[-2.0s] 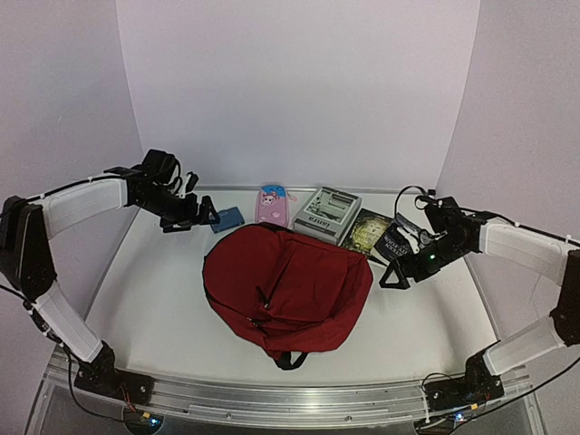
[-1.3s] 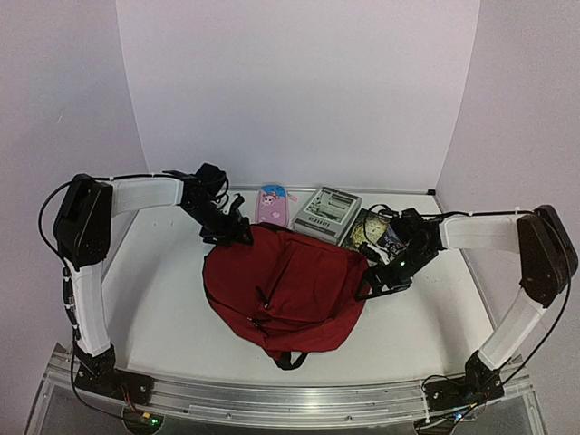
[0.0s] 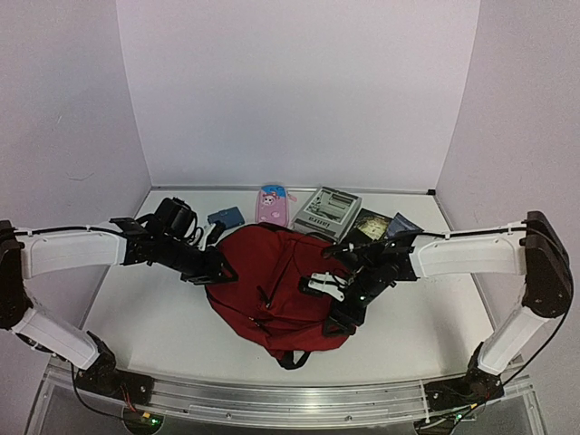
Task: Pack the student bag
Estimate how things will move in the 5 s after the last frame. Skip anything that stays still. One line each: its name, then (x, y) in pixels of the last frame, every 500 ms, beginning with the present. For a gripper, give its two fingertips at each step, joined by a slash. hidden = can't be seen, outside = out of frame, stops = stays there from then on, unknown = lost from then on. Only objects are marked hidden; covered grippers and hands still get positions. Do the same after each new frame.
left gripper: (238, 278)/(219, 282) (268, 316)/(254, 321) (284, 329)/(270, 333) (274, 330)/(269, 332) (248, 307)/(244, 310) (214, 283)/(212, 287) (216, 275)/(213, 280) (222, 266)/(220, 270) (226, 256)/(223, 261) (230, 247)/(227, 252) (222, 239)/(220, 244)
right gripper: (324, 334)/(346, 334) (343, 333)/(356, 336) (347, 332)/(355, 335) (347, 331)/(355, 334) (350, 330)/(357, 333) (356, 330)/(362, 333) (334, 319)/(341, 322) (308, 301)/(316, 304) (281, 286)/(290, 290) (255, 271)/(263, 275) (259, 270)/(267, 274)

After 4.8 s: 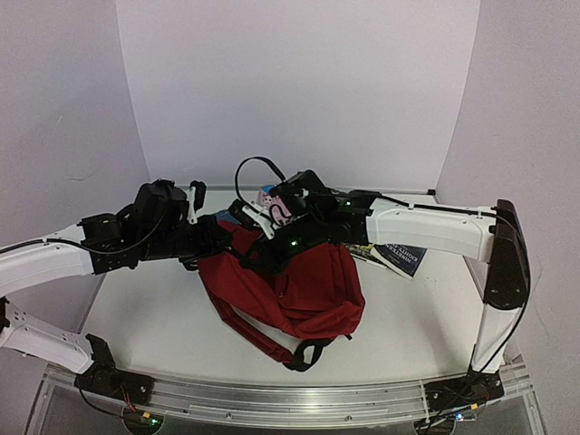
red backpack: (283, 286) (285, 296) (285, 287) (288, 284) (293, 288) (294, 288) (295, 278) (295, 264) (292, 268) (286, 280) (288, 286)
left gripper: (232, 242)/(229, 247) (211, 236)/(209, 241) (214, 233)/(211, 238) (230, 231)/(228, 236) (248, 229)/(245, 234) (231, 226)/(228, 230) (213, 227)/(211, 231) (208, 233)/(207, 237) (203, 240)/(202, 244) (207, 265)/(205, 269) (229, 303)/(225, 308)
right gripper: (240, 263)/(249, 267) (280, 279)/(288, 282) (313, 278)/(321, 281) (294, 274)/(305, 276) (253, 269)/(269, 272) (270, 257)/(277, 260) (293, 246)/(299, 249) (307, 230)/(312, 233) (315, 241)/(321, 243) (320, 263)/(326, 266) (329, 273)/(337, 276)

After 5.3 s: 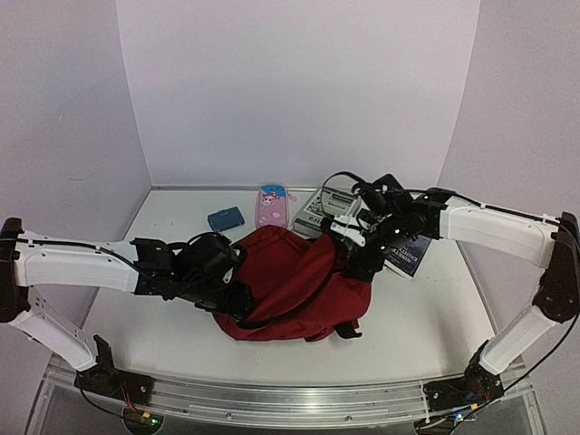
red backpack: (293, 286) (285, 291) (285, 295) (262, 295) (250, 295) (250, 295) (246, 291) stops
left gripper: (248, 315)/(241, 320) (259, 265)/(245, 271) (252, 290)/(244, 294) (230, 299)/(223, 303) (220, 287)/(212, 291) (227, 280)/(219, 284) (231, 265)/(222, 269) (275, 191)/(257, 198) (297, 199)/(276, 207) (303, 208)/(285, 215) (303, 217)/(291, 223)
right gripper: (342, 275)/(350, 277) (358, 285)/(380, 289) (351, 284)/(361, 286) (325, 251)/(336, 254) (304, 243)/(319, 246) (306, 264)/(318, 266) (307, 274)/(318, 276) (337, 217)/(359, 224) (345, 227)/(366, 230) (334, 226)/(355, 231) (331, 228)/(352, 235)

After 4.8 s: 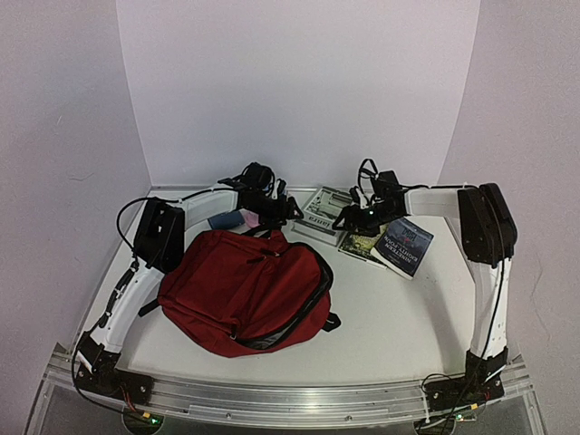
grey ianra book: (327, 215) (329, 215) (328, 212) (323, 201) (321, 188) (325, 175) (329, 172) (337, 170) (343, 211) (341, 256) (337, 279)
left gripper: (304, 217)/(289, 224) (302, 217)/(295, 222) (301, 212)/(298, 216) (300, 195)/(297, 198) (296, 183)/(295, 187) (294, 174)/(293, 178) (296, 172)/(295, 177) (300, 173)/(297, 188) (287, 189)/(273, 198) (296, 228)/(279, 233) (308, 260)/(297, 264)
right gripper: (332, 227)/(353, 234) (331, 229)/(351, 236) (331, 223)/(352, 231) (334, 198)/(355, 208) (340, 196)/(361, 211) (339, 186)/(351, 208) (337, 175)/(347, 197) (339, 173)/(343, 179) (352, 219)/(356, 224) (358, 267)/(363, 269) (358, 289)/(365, 291)

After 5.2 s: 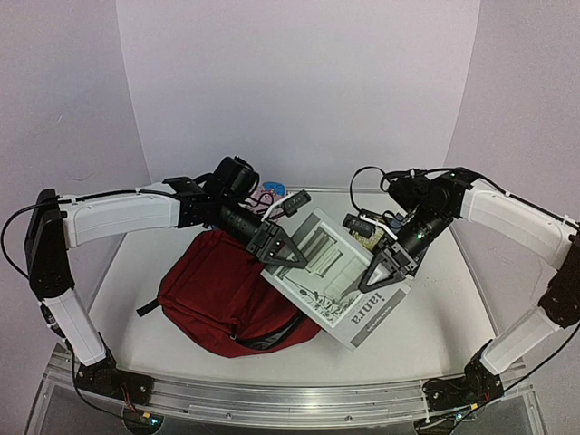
grey ianra book: (336, 278) (314, 236) (312, 197) (312, 179) (305, 179) (306, 185) (320, 189) (339, 185) (372, 208) (385, 224) (384, 225)
left gripper: (307, 265)/(301, 267) (285, 232)/(280, 237) (280, 199)/(276, 204) (279, 184)/(276, 188) (273, 184)/(269, 189) (275, 189)/(272, 194) (280, 193)/(274, 199) (273, 191)/(261, 204) (303, 265)/(288, 274) (313, 297)/(300, 301) (300, 277)/(294, 280)
right gripper: (359, 289)/(365, 291) (375, 218)/(381, 226) (374, 196)/(379, 213) (372, 188)/(373, 207) (369, 182)/(369, 199) (355, 184)/(357, 195) (352, 187)/(357, 192) (370, 185)/(374, 190) (397, 206)/(401, 211) (408, 222)/(412, 226) (407, 222)/(412, 226)

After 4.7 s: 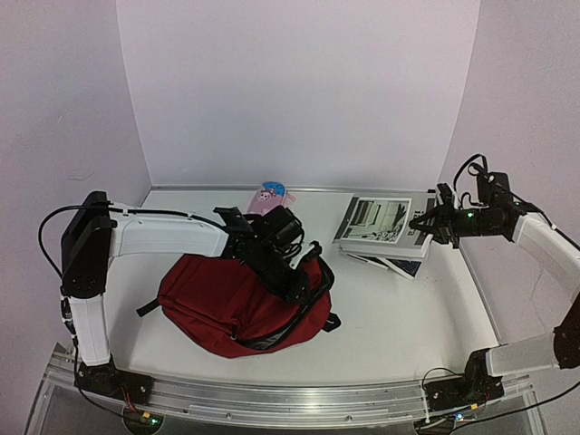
red backpack: (246, 291) (257, 284) (264, 279) (266, 276) (264, 274) (262, 272) (259, 271) (257, 271) (248, 282) (244, 286) (244, 286)
grey ianra book: (385, 226) (384, 224) (366, 229) (333, 246) (293, 253) (259, 258) (242, 266) (249, 268) (244, 271) stops
left gripper: (310, 301)/(303, 304) (291, 256)/(287, 260) (281, 233)/(278, 238) (285, 225)/(281, 230) (288, 218)/(285, 223) (283, 214)/(280, 220) (270, 214)/(267, 220) (227, 223)/(224, 229) (197, 250)/(194, 257) (196, 233)/(191, 247) (250, 215)/(239, 231)
right gripper: (408, 224)/(412, 227) (407, 221)/(412, 225) (391, 225)/(395, 230) (360, 239)/(365, 244) (322, 246)/(327, 251) (292, 250)/(296, 255) (278, 253)/(286, 265) (279, 240)/(294, 261) (286, 233)/(309, 251) (347, 222)/(371, 239) (402, 223)/(424, 241)

